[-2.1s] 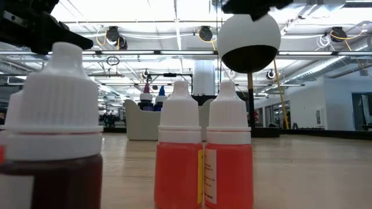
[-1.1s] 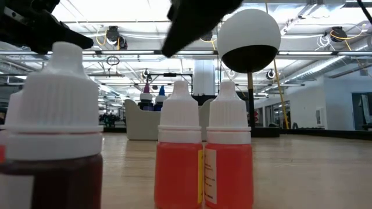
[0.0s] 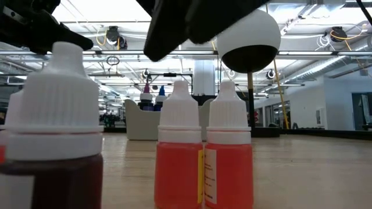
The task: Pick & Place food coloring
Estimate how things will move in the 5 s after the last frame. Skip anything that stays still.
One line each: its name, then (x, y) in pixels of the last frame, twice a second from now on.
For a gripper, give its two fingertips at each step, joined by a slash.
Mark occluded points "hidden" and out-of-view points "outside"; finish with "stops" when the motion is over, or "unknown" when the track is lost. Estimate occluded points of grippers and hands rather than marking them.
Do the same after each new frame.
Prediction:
dark food coloring bottle with white cap: hidden hidden hidden (169, 138) hidden hidden hidden (163, 138) (170, 105) (183, 51) (188, 51)
robot's left gripper: (93, 42)/(91, 41) (92, 46)/(90, 45) (92, 46)/(90, 44) (92, 45)/(90, 44) (92, 45)/(90, 44) (92, 46)/(90, 44) (92, 46)/(90, 44) (92, 46)/(90, 44) (92, 46)/(90, 44) (91, 51)/(89, 50) (92, 50)/(90, 49)
robot's right gripper: (182, 44)/(153, 56) (184, 103)/(155, 100) (173, 110)/(145, 105) (164, 114)/(136, 109) (157, 113)/(143, 111) (159, 115)/(145, 113) (171, 123)/(154, 121) (166, 121)/(154, 120) (147, 93)/(141, 93) (180, 36)/(179, 36) (190, 46)/(190, 47)

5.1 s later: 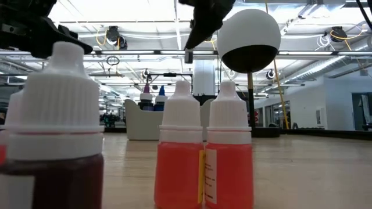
dark food coloring bottle with white cap: (189, 53) (189, 84) hidden hidden hidden hidden hidden hidden hidden hidden hidden
robot's right gripper: (187, 50)/(187, 51) (186, 92)/(186, 92) (187, 103)/(187, 102) (186, 107)/(186, 107) (189, 118)/(189, 118) (188, 124)/(188, 123) (188, 116)/(188, 116) (212, 32)/(211, 35) outside (276, 17)/(276, 17) (281, 27)/(281, 27)

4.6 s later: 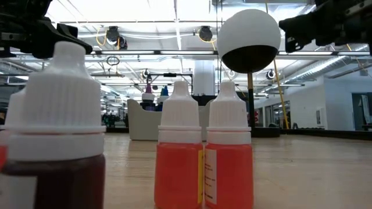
robot's left gripper: (92, 47)/(90, 48) (98, 54)/(96, 55) (104, 67)/(103, 67) (106, 31)/(105, 30) (160, 20)/(159, 16) outside outside (172, 63)/outside (161, 109)/(148, 71) (183, 122)/(187, 94) (186, 122)/(191, 96)
robot's right gripper: (278, 21)/(278, 21) (281, 23)/(281, 23) (281, 24)/(281, 24) (281, 30)/(281, 30) (281, 35)/(281, 35) (282, 39)/(282, 39) (281, 34)/(281, 34) stops

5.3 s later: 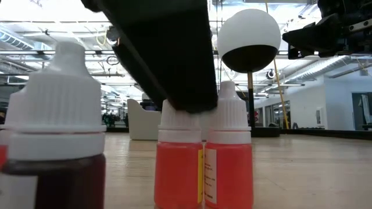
orange food coloring bottle with yellow label: (180, 147) (180, 147) (178, 148) (173, 121) (169, 10) hidden hidden (123, 51) (159, 52) (193, 63) (196, 67)
robot's left gripper: (187, 127)/(193, 106) (182, 155)/(186, 150) (183, 152)/(184, 141) (181, 144)/(179, 137) outside outside (86, 73)/(83, 69) (114, 64)/(114, 59) (164, 51)/(163, 47) (197, 67)/(197, 65) (201, 69)/(201, 67)
robot's right gripper: (281, 34)/(281, 34) (281, 34)/(281, 34) (281, 34)/(281, 34) (281, 34)/(281, 34) (281, 34)/(281, 34) (281, 35)/(281, 35) (282, 43)/(282, 43) (272, 53)/(272, 53) stops

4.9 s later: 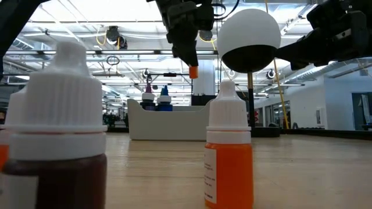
orange food coloring bottle with yellow label: (193, 67) (201, 79) (201, 104) (201, 114) hidden hidden hidden hidden hidden hidden hidden
robot's left gripper: (196, 71)/(196, 69) (204, 84)/(205, 82) (205, 102)/(206, 102) (204, 112)/(204, 112) (204, 119)/(205, 120) (206, 119)/(207, 120) (206, 119)/(207, 120) (206, 119)/(207, 120) (206, 118)/(209, 120) (202, 76)/(204, 75) (158, 33)/(158, 32)

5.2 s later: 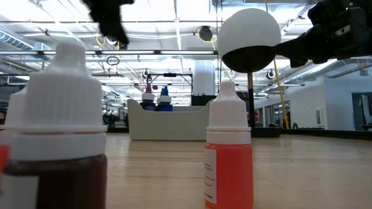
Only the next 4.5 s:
robot's left gripper: (131, 45)/(131, 45) (106, 62)/(106, 62) (104, 62)/(104, 62) (102, 73)/(101, 73) (105, 63)/(105, 63) (106, 65)/(105, 64) (101, 72)/(101, 71) (107, 60)/(106, 60) (103, 74)/(102, 73) (103, 74)/(102, 73)
robot's right gripper: (271, 47)/(271, 47) (271, 44)/(271, 44) (271, 42)/(271, 42) (270, 50)/(270, 50) (239, 21)/(239, 21) outside outside outside outside/(153, 15) outside/(178, 29)

